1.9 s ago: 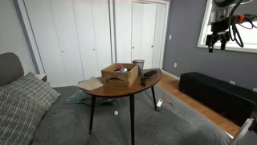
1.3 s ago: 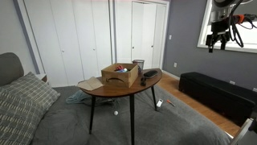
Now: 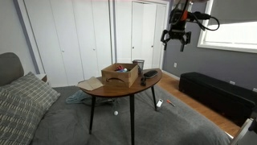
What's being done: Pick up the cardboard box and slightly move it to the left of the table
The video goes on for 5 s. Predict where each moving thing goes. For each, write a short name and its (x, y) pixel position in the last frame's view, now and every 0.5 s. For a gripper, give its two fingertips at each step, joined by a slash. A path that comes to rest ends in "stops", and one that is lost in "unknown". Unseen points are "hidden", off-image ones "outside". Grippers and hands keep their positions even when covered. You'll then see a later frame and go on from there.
gripper: (181, 51)/(166, 50) (178, 52)/(162, 51) (178, 53)/(162, 51) (162, 56)/(147, 54) (150, 62)/(137, 60) (144, 66)/(131, 64) (139, 69)/(131, 68) (136, 71)/(134, 71) (135, 71)/(134, 71) (135, 71)/(134, 71) (132, 71)/(132, 71)

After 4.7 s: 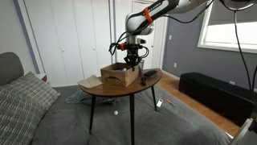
cardboard box: (120, 75) (120, 74) (120, 75) (119, 75) (118, 76) (117, 75) (116, 72) (115, 68) (115, 65) (115, 68) (118, 71)
gripper: (133, 71)/(133, 71) (132, 71)/(131, 71) (133, 71)/(132, 71) (134, 71)/(133, 71) (134, 70)/(133, 70) (132, 65)/(131, 65) (130, 62)/(129, 62) (128, 59)/(127, 59) (128, 60)/(127, 60) (126, 64)/(125, 64) (127, 67)/(126, 66)

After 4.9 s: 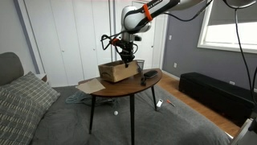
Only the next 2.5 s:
gripper: (127, 67)/(126, 66) (127, 68)/(126, 68) (127, 69)/(126, 69) (127, 65)/(122, 62) (129, 55)/(116, 52) (132, 51)/(117, 49)

